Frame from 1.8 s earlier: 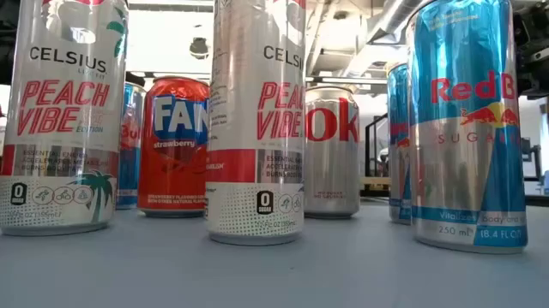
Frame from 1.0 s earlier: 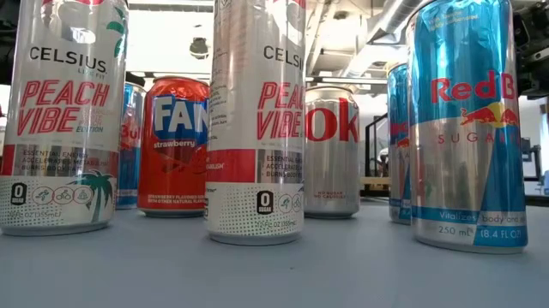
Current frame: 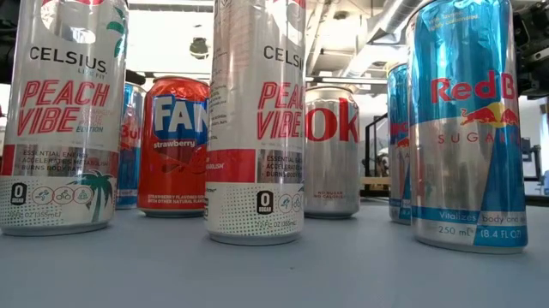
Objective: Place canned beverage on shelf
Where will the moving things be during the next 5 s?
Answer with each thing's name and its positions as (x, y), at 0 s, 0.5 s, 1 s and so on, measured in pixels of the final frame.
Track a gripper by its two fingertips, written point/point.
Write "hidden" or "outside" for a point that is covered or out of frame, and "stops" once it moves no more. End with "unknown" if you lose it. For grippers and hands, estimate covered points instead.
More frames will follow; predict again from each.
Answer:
robot's left gripper: (143, 80)/(143, 80) (146, 84)/(146, 84) (148, 62)/(148, 61) (163, 5)/outside outside outside outside outside stops
robot's right gripper: (442, 75)/(442, 75) (440, 49)/(440, 49) (445, 8)/(444, 9) outside outside/(439, 3) outside/(450, 21) (473, 41)/(436, 73) (458, 71)/(419, 95) (449, 94)/(413, 113) (443, 95)/(410, 115) (451, 108)/(417, 126)

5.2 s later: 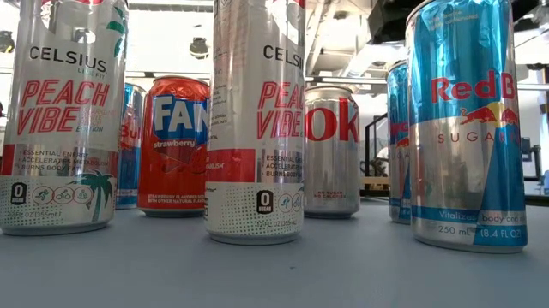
silver Diet Coke can: hidden hidden hidden (404, 105) (384, 109) (380, 117) (373, 126) (364, 138) (360, 145) (357, 145) (352, 145)
robot's right gripper: (451, 108)/(417, 126) (445, 111)/(422, 123) (436, 110)/(419, 121) (407, 76)/(398, 89) (385, 78)/(381, 86) (376, 89)/(373, 95) (370, 102)/(366, 107) (360, 112)/(358, 116) (358, 119)/(356, 122) (353, 119)/(351, 121) (351, 119)/(350, 121)

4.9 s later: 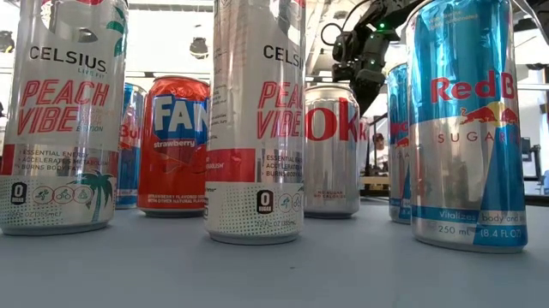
robot's right gripper: (352, 119)/(350, 121) (345, 122)/(343, 124) (349, 121)/(348, 124) (349, 129)/(348, 133) (350, 130)/(349, 134) (348, 128)/(348, 131) (348, 127)/(348, 130) (350, 126)/(351, 130) (349, 126)/(350, 130) (339, 110)/(339, 112) (355, 0)/(355, 17)

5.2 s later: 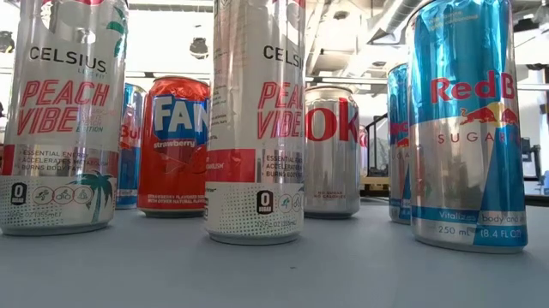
robot's right gripper: outside outside (349, 7)/(358, 35) (314, 7)/(320, 36) (337, 6)/(335, 42) (323, 43)/(328, 73) (326, 32)/(324, 72) (318, 52)/(321, 86) (325, 83)/(325, 111) (325, 107)/(324, 131) (316, 110)/(318, 130)

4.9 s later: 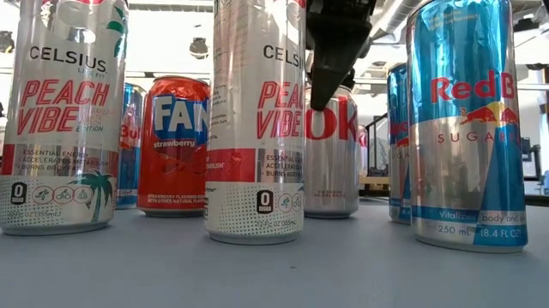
silver Diet Coke can: (328, 152) (327, 152) (329, 137) (334, 111) (338, 85) (350, 110) (352, 116) (355, 121) (357, 126) (359, 132) (360, 137)
robot's right gripper: (316, 111)/(318, 130) (323, 114)/(324, 128) (340, 105)/(339, 117) (324, 78)/(325, 92) (333, 62)/(338, 73) (345, 89)/(350, 97) (349, 102)/(355, 108) (351, 102)/(357, 109) (350, 105)/(357, 111) (356, 120)/(362, 125) (354, 122)/(361, 127)

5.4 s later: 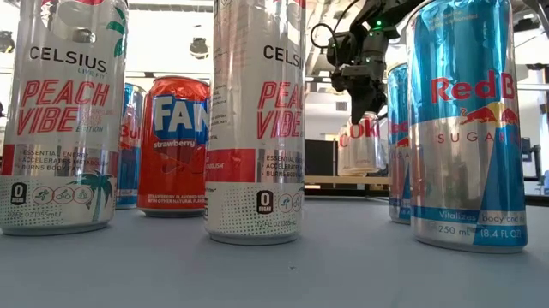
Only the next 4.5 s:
robot's right gripper: (354, 122)/(362, 128) (354, 128)/(362, 134) (357, 128)/(365, 134) (362, 129)/(371, 136) (369, 131)/(375, 133) (355, 105)/(367, 108) (358, 77)/(362, 83) (380, 119)/(380, 119) (372, 129)/(372, 129) (367, 123)/(367, 123)

